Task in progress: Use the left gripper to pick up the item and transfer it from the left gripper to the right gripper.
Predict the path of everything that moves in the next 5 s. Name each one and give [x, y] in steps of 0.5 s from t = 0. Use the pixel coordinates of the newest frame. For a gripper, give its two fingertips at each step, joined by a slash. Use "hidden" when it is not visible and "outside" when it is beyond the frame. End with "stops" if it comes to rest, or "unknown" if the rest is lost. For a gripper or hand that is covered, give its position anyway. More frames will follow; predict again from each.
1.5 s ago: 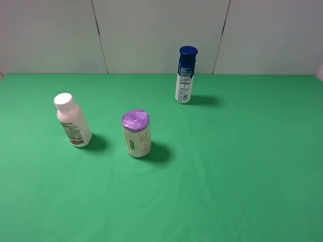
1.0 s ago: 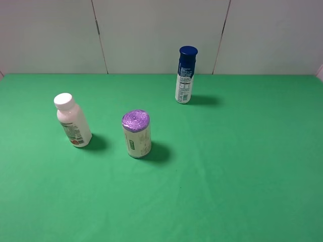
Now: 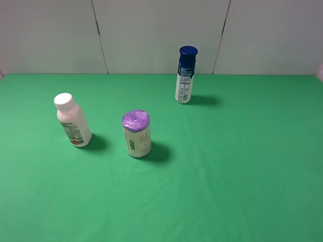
white plastic bottle: [74, 122] [74, 122] [74, 122] [74, 122] [74, 122] [74, 122] [74, 122] [75, 123] [73, 120] [69, 100] [71, 81]
left gripper: outside outside outside [16, 96]/[63, 100] [32, 106]/[74, 109] [48, 115]/[86, 119] [60, 121]/[89, 124] [63, 121]/[84, 124] [61, 117]/[82, 120] [55, 95]/[79, 97] [55, 75]/[80, 75]

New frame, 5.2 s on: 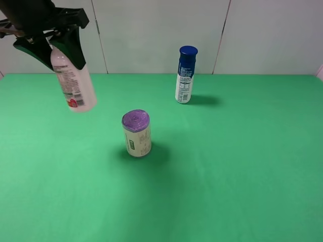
white plastic bottle: [72, 76] [126, 73] [167, 77] [191, 92] [196, 97] [199, 102] [204, 101] [204, 100] [207, 97] [212, 92] [216, 89]
left gripper: [56, 70]/[82, 68] [110, 68]/[135, 62] [151, 73]/[176, 65] [175, 90]/[198, 79] [180, 94]/[203, 83] [181, 96]/[205, 88] [186, 94]/[210, 85] [186, 93]/[210, 85] [189, 91]/[212, 82] [193, 87]/[217, 77] [196, 85]/[222, 73]
right gripper: outside outside outside outside outside [312, 128]/[322, 126] [253, 128]/[269, 124] [209, 119]/[228, 113] [195, 110]/[218, 100] [191, 112]/[217, 97] [188, 114]/[215, 96]

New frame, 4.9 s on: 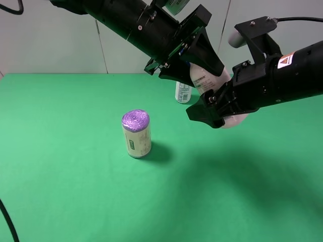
left gripper: [197, 85]/[221, 74] [194, 86]/[225, 72] [192, 88]/[228, 70] [190, 90]/[232, 69] [188, 89]/[230, 69] [173, 76]/[216, 61] [124, 68]/[164, 57] [46, 90]/[72, 83] [0, 103]/[18, 98] outside outside
right gripper: [187, 114]/[216, 96] [190, 114]/[215, 97] [193, 114]/[214, 98] [195, 114]/[213, 98] [195, 114]/[213, 99] [195, 114]/[213, 99] [195, 114]/[213, 99] [195, 113]/[213, 98] stops

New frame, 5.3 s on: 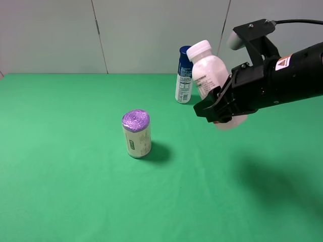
white plastic bottle: [217, 87] [217, 98] [234, 110] [243, 126] [242, 140] [240, 146] [238, 148] stops
right gripper: [195, 111]/[213, 96] [197, 122]/[215, 107] [214, 129]/[232, 114] [224, 142]/[243, 127] [227, 156]/[246, 140] [227, 161]/[246, 145] [223, 160]/[249, 142] [221, 160]/[249, 140] [224, 150]/[251, 132] [246, 132]/[268, 117] [266, 124]/[285, 109]

